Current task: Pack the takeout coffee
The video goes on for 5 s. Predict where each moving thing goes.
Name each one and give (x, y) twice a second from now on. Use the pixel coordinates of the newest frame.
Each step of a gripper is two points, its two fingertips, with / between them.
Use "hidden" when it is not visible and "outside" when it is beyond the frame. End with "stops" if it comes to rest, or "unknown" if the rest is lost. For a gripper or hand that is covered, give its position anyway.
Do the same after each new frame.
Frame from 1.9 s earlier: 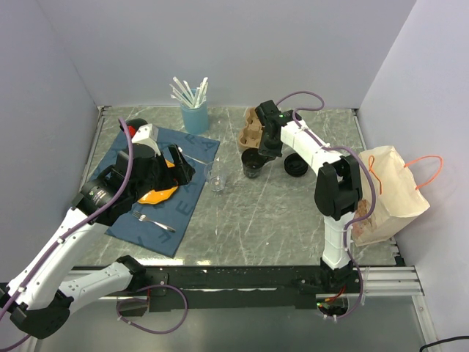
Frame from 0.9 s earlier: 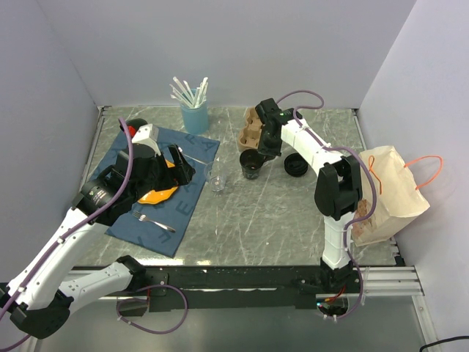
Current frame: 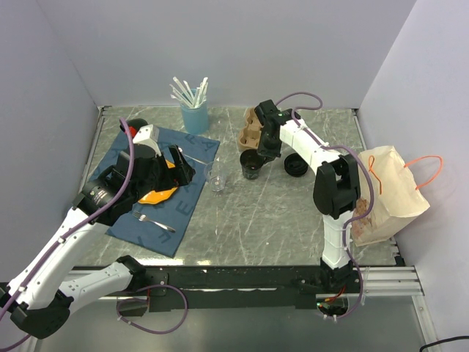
dark translucent cup: (251, 164) (251, 164) (250, 163) (249, 163) (249, 162) (250, 161) (250, 157) (250, 146) (244, 164) (237, 199) (241, 216)
robot's right gripper: (264, 162)/(265, 162) (264, 160)/(265, 160) (264, 160)/(264, 160) (263, 160)/(263, 160) (263, 159)/(263, 159) (264, 159)/(264, 159) (261, 156)/(261, 156) (263, 145)/(263, 145) (262, 146)/(262, 146) (250, 200)/(250, 200) (254, 211)/(254, 211)

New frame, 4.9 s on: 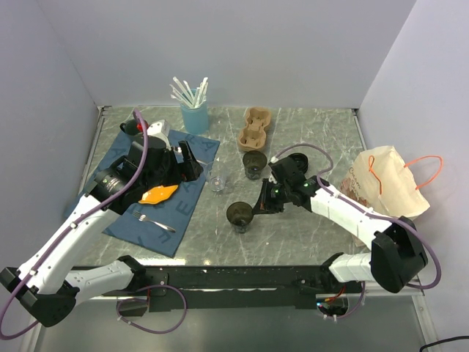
black cup lid: (296, 164) hidden (296, 164) (296, 164) (296, 164) (296, 164) (295, 158) (280, 143) (267, 155) (260, 160) (250, 157)
robot's left gripper: (175, 174)/(201, 168) (175, 175)/(200, 170) (172, 176)/(197, 172) (167, 180)/(194, 173) (172, 178)/(198, 171) (173, 176)/(200, 170) (176, 169)/(203, 164) (201, 145)/(225, 142) (229, 141)/(249, 141) (239, 150)/(256, 157) (249, 158)/(252, 159)
robot's right gripper: (253, 212)/(253, 212) (260, 191)/(268, 193) (297, 154)/(305, 157) (305, 159)/(314, 162) (305, 161)/(312, 163) (307, 163)/(309, 164) (308, 159)/(309, 160) (291, 145)/(293, 145) (277, 154)/(278, 154) (271, 162)/(272, 162) (263, 161)/(273, 162)

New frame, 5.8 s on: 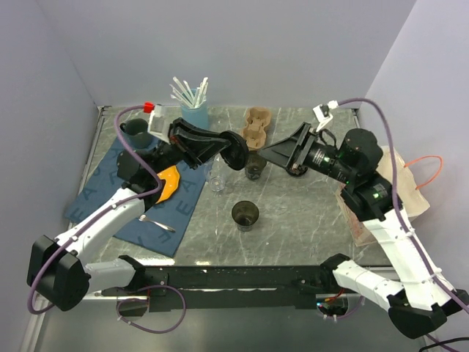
black cup lid: (234, 150) (237, 163) (245, 165) (245, 166) (245, 166) (244, 163) (246, 156) (248, 151) (248, 147) stops
robot's left gripper: (230, 137)/(230, 140) (235, 148)/(234, 151) (245, 148)/(244, 151) (246, 149)/(245, 153) (245, 149)/(244, 153) (244, 146)/(244, 150) (248, 140)/(247, 143) (251, 135)/(250, 138) (251, 130)/(250, 133) (250, 127)/(249, 130) (258, 125)/(255, 141)
robot's right gripper: (258, 150)/(262, 153) (251, 156)/(250, 159) (248, 162)/(246, 165) (250, 165)/(249, 169) (250, 166)/(250, 169) (250, 169)/(250, 173) (250, 163)/(249, 168) (250, 161)/(249, 162) (252, 154)/(250, 157) (250, 152)/(250, 152) (252, 157)/(252, 157)

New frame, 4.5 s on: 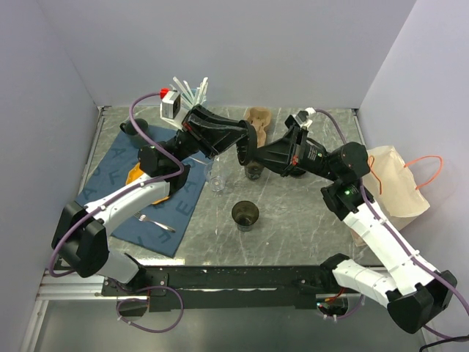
black cup lid: (246, 143) (246, 145) (240, 167) (237, 191) hidden (142, 178) (141, 178) (140, 180) (140, 180) (141, 181) (142, 177)
robot's left gripper: (250, 127)/(249, 130) (259, 126)/(255, 143) (250, 134)/(248, 151) (236, 129)/(242, 143) (208, 121)/(226, 118) (132, 170)/(143, 158) (142, 178)/(153, 172) (147, 184)/(153, 182) (148, 179)/(153, 177) (144, 177)/(153, 176) (149, 179)/(151, 179)
robot's right gripper: (250, 152)/(250, 152) (252, 157)/(252, 157) (256, 157)/(256, 157) (262, 162)/(262, 162) (267, 169)/(267, 169) (271, 172)/(271, 172) (274, 175)/(274, 175) (275, 173)/(275, 173) (277, 173)/(277, 173) stops

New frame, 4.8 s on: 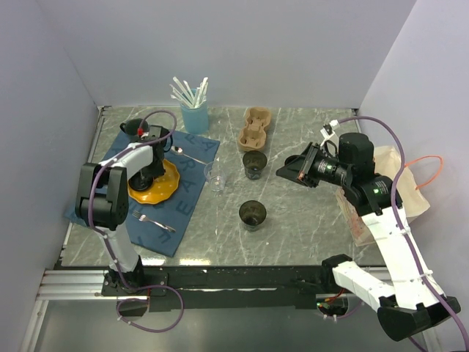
black cup lid: (141, 181) (144, 170) (201, 116) (250, 133) (254, 138) (259, 153) (258, 161) (259, 164) (260, 167) (261, 170) (262, 173)
robot's left gripper: (146, 179)/(153, 178) (156, 166)/(156, 166) (202, 113)/(202, 113) (247, 128)/(247, 128) (247, 132)/(247, 132) (255, 146)/(255, 146) (255, 156)/(255, 156) (256, 158)/(256, 158) (258, 161)/(257, 161) (258, 164)/(258, 163) (264, 161)/(259, 150)
robot's right gripper: (278, 171)/(278, 171) (279, 168)/(279, 168) (266, 150)/(268, 153) (257, 140)/(258, 145) (269, 148)/(274, 144) (267, 153)/(271, 145) (269, 155)/(273, 145) (267, 159)/(271, 148) (267, 162)/(270, 152) (266, 163)/(268, 155) (268, 160)/(268, 160)

